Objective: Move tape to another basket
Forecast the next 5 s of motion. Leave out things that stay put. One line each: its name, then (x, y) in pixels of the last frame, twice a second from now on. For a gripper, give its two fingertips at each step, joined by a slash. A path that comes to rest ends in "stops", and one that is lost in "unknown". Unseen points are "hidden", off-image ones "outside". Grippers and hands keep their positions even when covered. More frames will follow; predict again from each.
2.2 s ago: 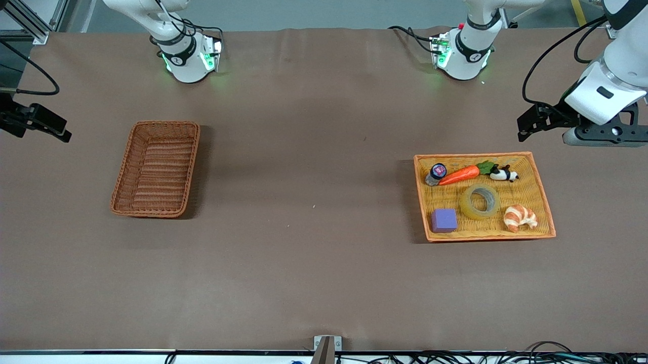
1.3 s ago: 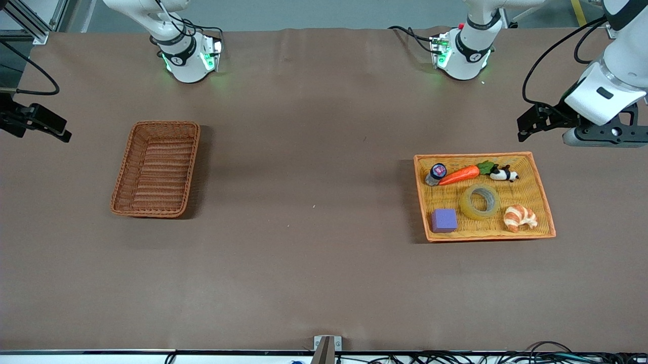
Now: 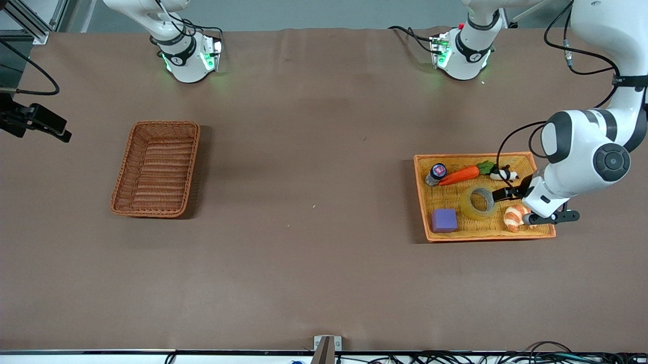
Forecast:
yellow tape roll: (480, 202) (480, 202) (480, 202) (480, 200) (445, 192) (371, 179) (323, 170) (295, 170) (286, 171) stops
robot's left gripper: (496, 199)/(524, 196) (485, 201)/(510, 199) (484, 199)/(498, 198) (494, 199)/(500, 198) (463, 195)/(470, 195) (378, 177)/(384, 177) (332, 170)/(338, 170) (303, 165)/(309, 165) (293, 175)/(303, 175) (305, 180)/(334, 180) (379, 194)/(413, 192)
robot's right gripper: (25, 134)/(67, 138) (25, 134)/(67, 138) (26, 133)/(67, 138) (26, 133)/(68, 138) (25, 133)/(67, 138) (26, 134)/(67, 138) (26, 134)/(68, 138) (26, 134)/(68, 138) (28, 135)/(70, 139) (85, 154)/(125, 153) (208, 170)/(240, 167)

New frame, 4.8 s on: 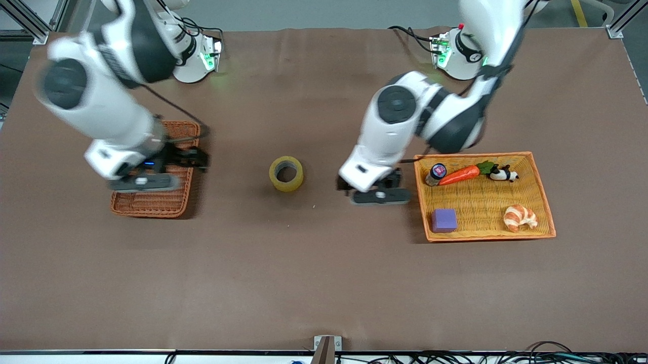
yellow tape roll: (287, 174) (287, 174) (287, 174) (287, 174) (287, 175) (256, 177) (169, 167) (146, 161) (161, 159) (164, 162) (165, 163)
robot's left gripper: (346, 192)/(379, 190) (425, 188)/(463, 186) (467, 175)/(508, 174) (475, 151)/(516, 151) (496, 140)/(536, 142) (503, 142)/(543, 143) (504, 142)/(544, 144) (507, 143)/(547, 144) stops
robot's right gripper: (165, 171)/(201, 169) (242, 173)/(271, 168) (257, 177)/(284, 173) (262, 179)/(285, 174) (271, 179)/(278, 178) (246, 180)/(253, 181) (134, 169)/(142, 169) (130, 164)/(136, 164) (147, 164)/(153, 163) (129, 168)/(152, 167) (65, 162)/(99, 163)

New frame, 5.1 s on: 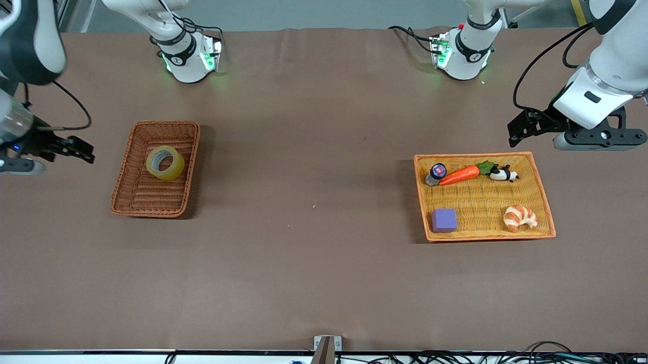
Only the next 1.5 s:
robot's right gripper: (56, 159)/(92, 160) (6, 132)/(52, 134) (16, 130)/(60, 134) (18, 133)/(62, 137)

